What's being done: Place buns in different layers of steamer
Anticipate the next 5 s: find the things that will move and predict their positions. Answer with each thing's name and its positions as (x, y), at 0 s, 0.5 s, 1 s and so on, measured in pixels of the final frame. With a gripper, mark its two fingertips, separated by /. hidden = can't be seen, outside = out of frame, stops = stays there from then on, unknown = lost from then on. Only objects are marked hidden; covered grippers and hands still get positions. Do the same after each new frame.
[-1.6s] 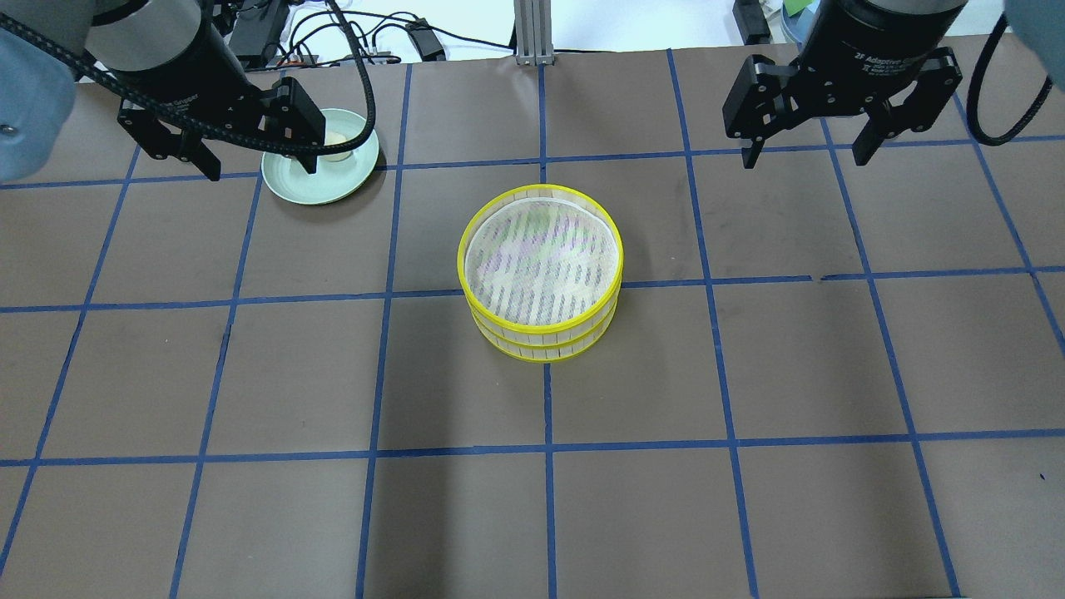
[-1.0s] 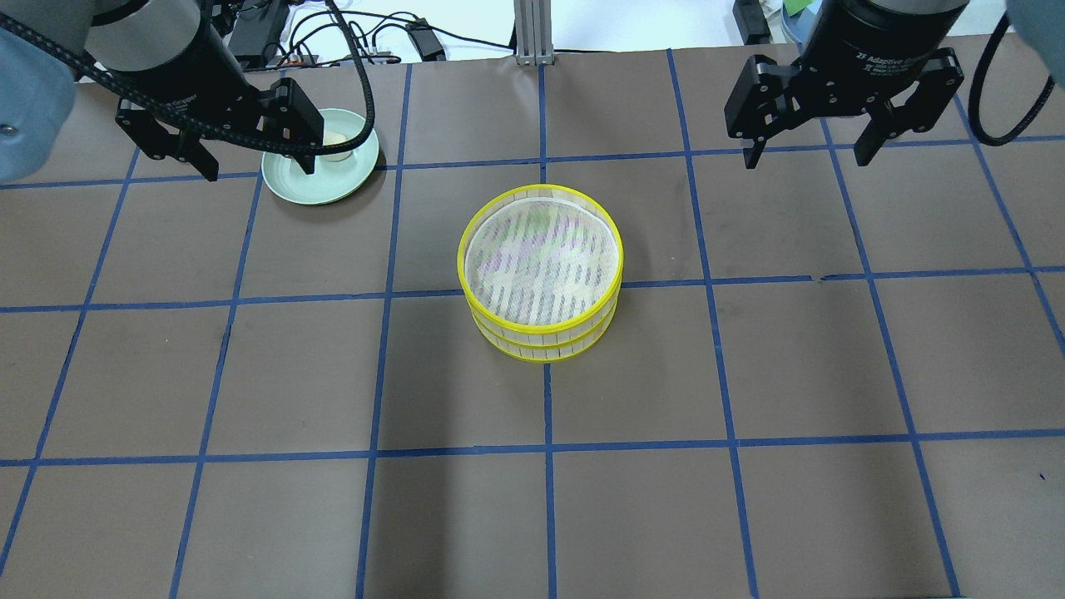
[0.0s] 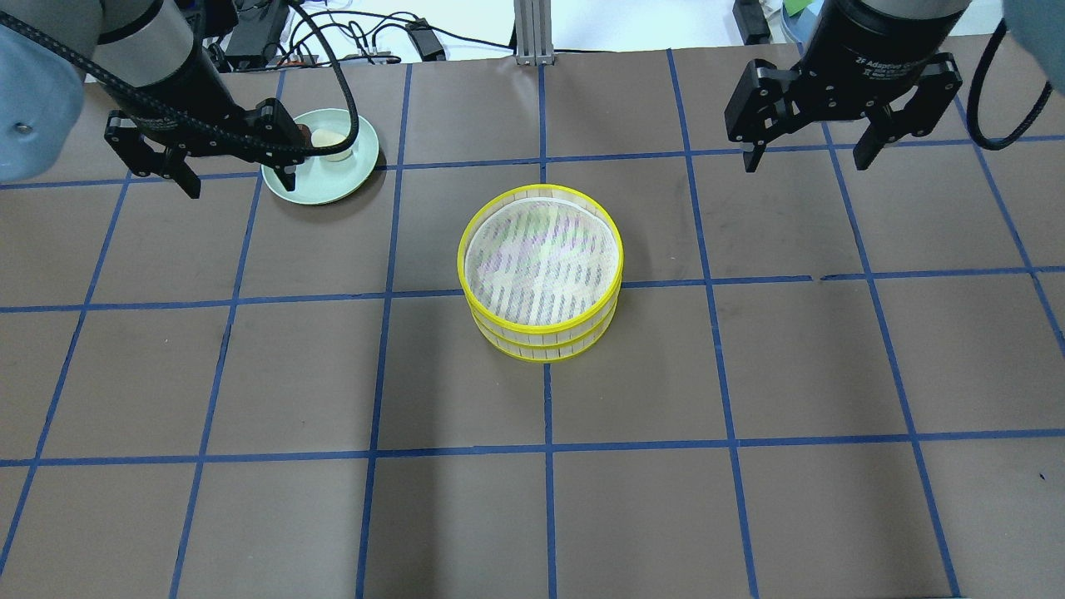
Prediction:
robot's left gripper: (204, 192)/(291, 185) (202, 187)/(289, 180) (205, 172)/(291, 166) (243, 130)/(318, 125) (285, 121)/(347, 115) (279, 127)/(332, 123) (288, 127)/(333, 115) (290, 135)/(337, 113) (299, 137)/(343, 111) (309, 149)/(350, 121) (313, 154)/(353, 127)
robot's right gripper: (752, 162)/(852, 161) (746, 165)/(845, 163) (736, 176)/(830, 169) (734, 180)/(825, 172) (716, 186)/(806, 176) (694, 195)/(782, 183) (677, 192)/(762, 181) (615, 198)/(689, 191) (595, 221)/(664, 218) (594, 250)/(652, 249) (620, 255)/(630, 254)

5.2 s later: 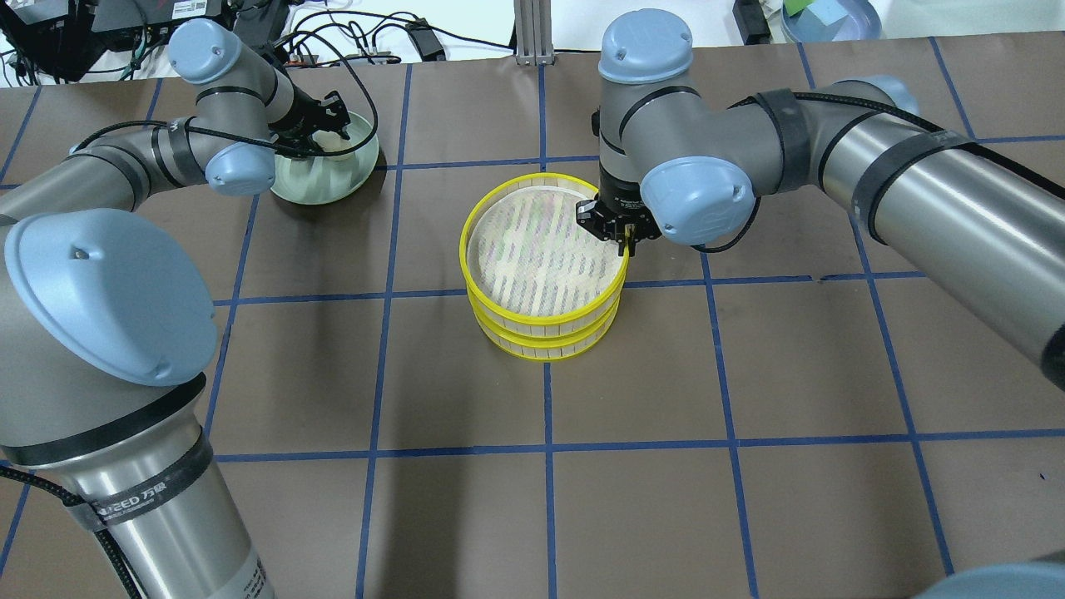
yellow-rimmed steamer tier: (544, 255) (601, 231) (727, 221) (747, 231) (756, 236) (754, 240) (754, 241) (756, 242) (676, 223) (599, 210) (577, 230)
white bun: (335, 146) (337, 130) (354, 118) (438, 137) (505, 181) (530, 226) (552, 272) (572, 313) (572, 313) (572, 313) hidden
robot's left gripper: (321, 151)/(348, 133) (334, 129)/(341, 124) (347, 111)/(352, 108) (426, 119)/(430, 116) (506, 172)/(511, 169) (522, 225)/(528, 221) (525, 255)/(557, 234) (490, 255)/(543, 221) (370, 215)/(428, 196) (280, 187)/(337, 184) (246, 150)/(299, 161)
robot's right gripper: (626, 248)/(632, 248) (687, 223)/(694, 223) (825, 208)/(832, 208) (857, 215)/(864, 214) (857, 217)/(864, 216) (856, 221)/(863, 220) (855, 223)/(862, 222) (856, 223)/(864, 222) (820, 204)/(827, 204) (677, 202)/(683, 202) (633, 234)/(639, 234)

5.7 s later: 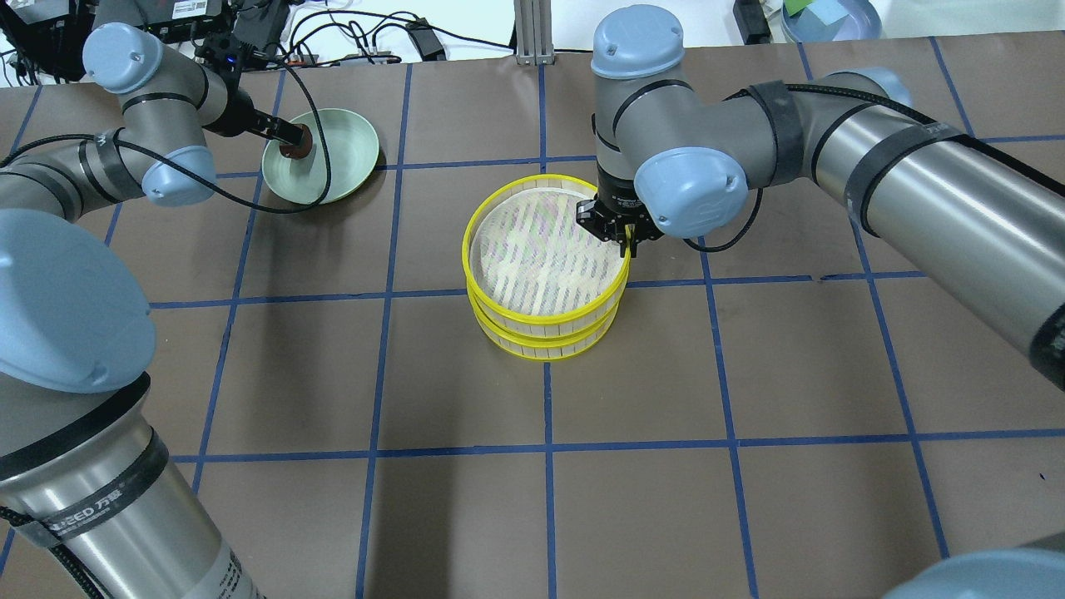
brown bun: (296, 141) (296, 141) (296, 141) (297, 142) (296, 138) (304, 128) (378, 144) (451, 160) (521, 178) (532, 227) (562, 249)
robot's left gripper: (255, 128)/(300, 141) (264, 131)/(306, 144) (271, 136)/(312, 147) (279, 133)/(317, 144) (297, 140)/(309, 143) (296, 116)/(303, 117) (349, 68)/(355, 69) (437, 93)/(443, 93) (525, 172)/(531, 172) (517, 223)/(543, 224) (485, 232)/(549, 235)
robot's right gripper: (627, 249)/(633, 249) (625, 259)/(630, 259) (619, 262)/(625, 262) (611, 256)/(630, 256) (599, 214)/(672, 213) (651, 150)/(742, 156) (708, 124)/(804, 133) (719, 136)/(815, 141) (723, 152)/(818, 145) (722, 156)/(816, 150) (720, 160)/(813, 153)

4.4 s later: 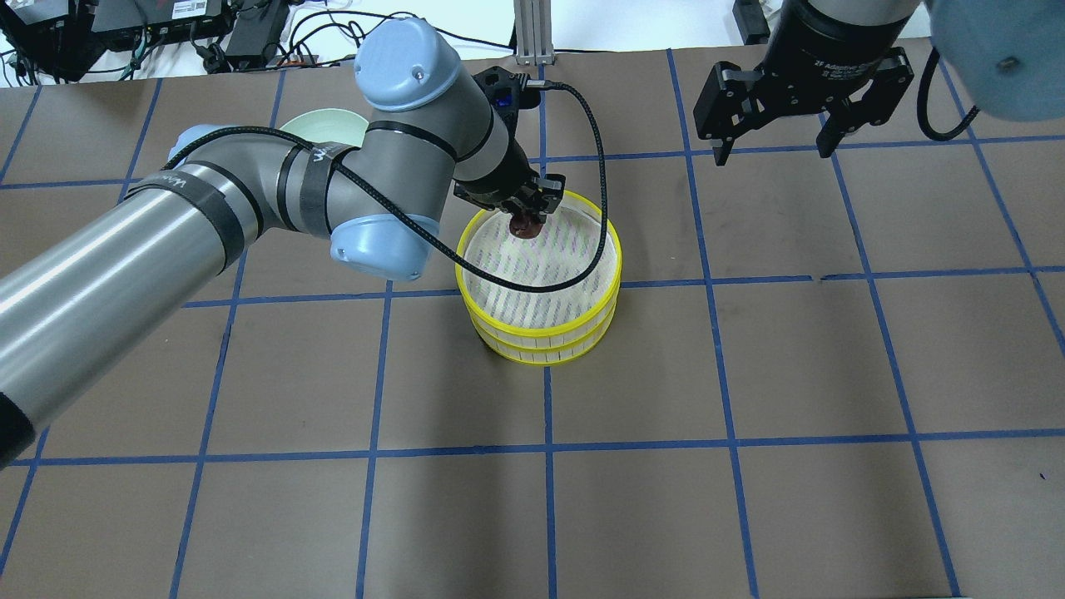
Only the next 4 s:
brown bun: (526, 223) (556, 245) (586, 267) (594, 273) stops
robot's left gripper: (525, 215)/(544, 215) (488, 232)/(550, 235) (437, 216)/(504, 214) (304, 166)/(382, 166) (190, 169)/(279, 164) (184, 183)/(273, 177) (185, 184)/(275, 178) (200, 192)/(289, 187) (196, 192)/(286, 188)

